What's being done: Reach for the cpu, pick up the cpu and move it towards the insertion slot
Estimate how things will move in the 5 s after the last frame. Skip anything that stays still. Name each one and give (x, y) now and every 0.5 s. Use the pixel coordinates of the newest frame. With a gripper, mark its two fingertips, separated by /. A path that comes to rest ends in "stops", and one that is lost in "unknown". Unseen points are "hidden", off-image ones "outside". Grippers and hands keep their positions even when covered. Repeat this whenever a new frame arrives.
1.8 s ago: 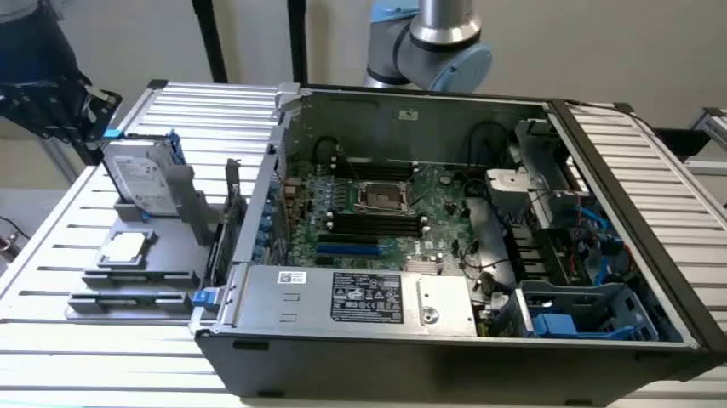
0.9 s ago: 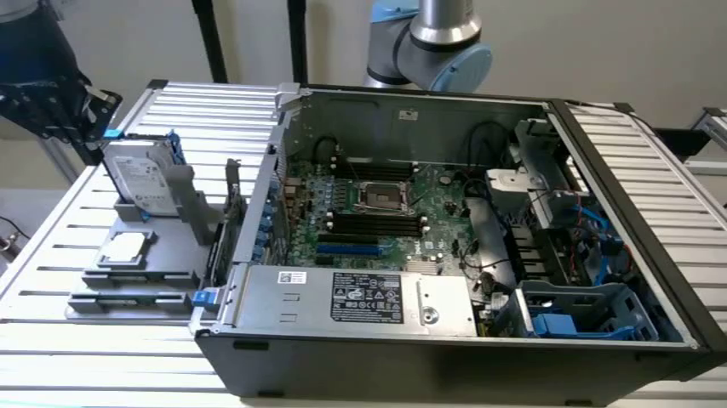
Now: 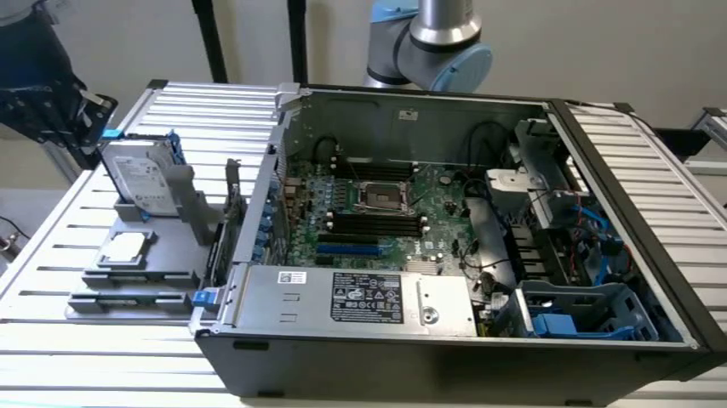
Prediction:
gripper: (91, 167)/(90, 167) (88, 174)/(88, 174) (86, 177)/(86, 177) (86, 178)/(85, 178) (96, 178)/(75, 177) (103, 177)/(66, 177) (109, 178)/(61, 178) (112, 184)/(65, 183) (115, 189)/(69, 189) (118, 194)/(72, 194) (121, 198)/(75, 199)

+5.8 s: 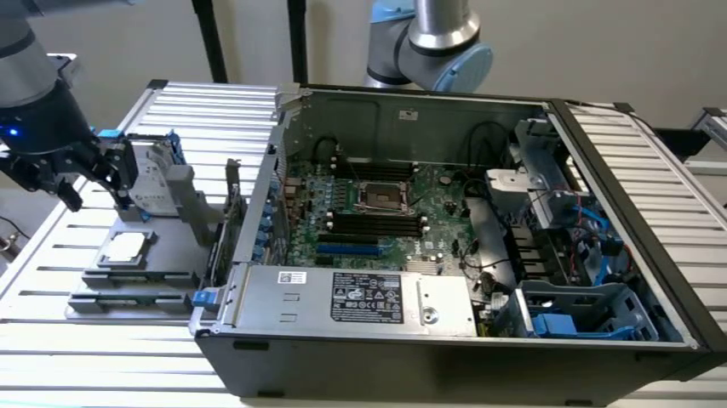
gripper: (124, 207)/(79, 209) (125, 215)/(80, 217) (127, 221)/(83, 223) (130, 226)/(86, 228) (133, 230)/(90, 232) (135, 234)/(93, 236) (138, 239)/(96, 240) (140, 242)/(99, 243) (142, 244)/(101, 245) stops

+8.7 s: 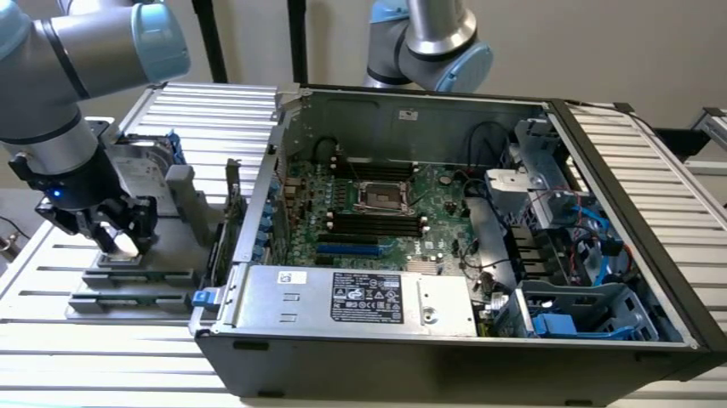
square silver CPU: (125, 246) (121, 240) (118, 234) (114, 228) (110, 221) (106, 210) (105, 197) (107, 185) (119, 174) (131, 163) (147, 156)
gripper: (142, 249)/(111, 249) (142, 249)/(110, 249) (138, 243)/(106, 243) (132, 233)/(99, 233) (128, 223)/(93, 223) (125, 212)/(89, 211) (124, 200)/(87, 200) (129, 188)/(91, 187) (142, 177)/(102, 176) (156, 165)/(115, 164) (173, 158)/(132, 157)

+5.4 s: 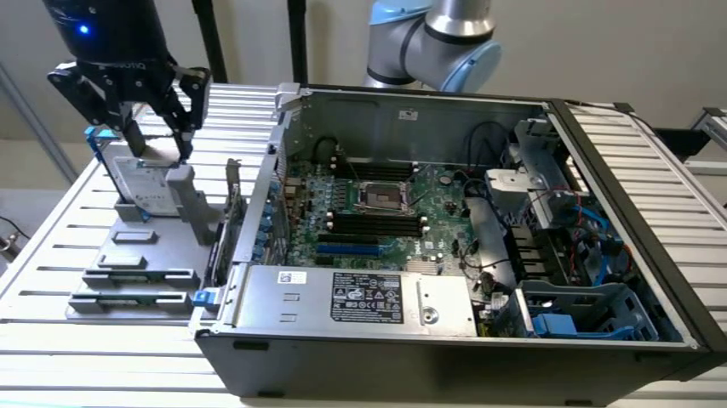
square silver CPU: (160, 151) (181, 147) (201, 144) (221, 141) (242, 140) (263, 139) (285, 139) (304, 137) (322, 135) (336, 131) (348, 127)
gripper: (188, 154)/(147, 153) (207, 150)/(166, 149) (227, 146)/(186, 145) (247, 144)/(206, 143) (268, 143)/(227, 141) (288, 143)/(248, 141) (308, 142)/(269, 141) (328, 142)/(289, 140) (344, 139)/(305, 137) (356, 134)/(318, 133) (368, 130)/(330, 128)

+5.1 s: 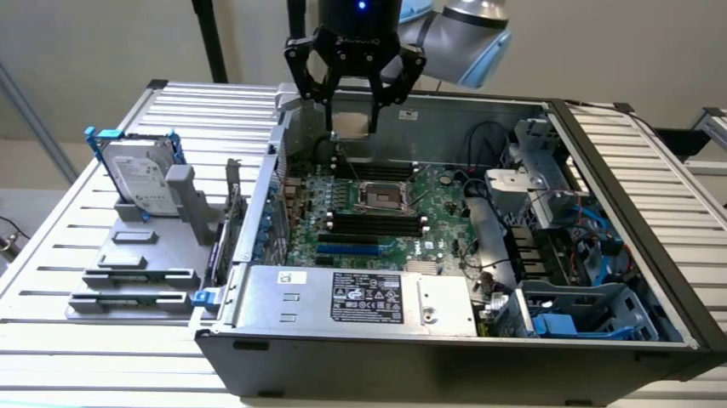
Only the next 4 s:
square silver CPU: (351, 126) (362, 121) (373, 116) (382, 111) (389, 108) (394, 108) (395, 110) stops
gripper: (370, 129)/(333, 127) (381, 124)/(344, 123) (391, 119)/(355, 118) (400, 114)/(365, 113) (406, 112)/(373, 110) (409, 112)/(376, 111) (409, 117)/(377, 116) stops

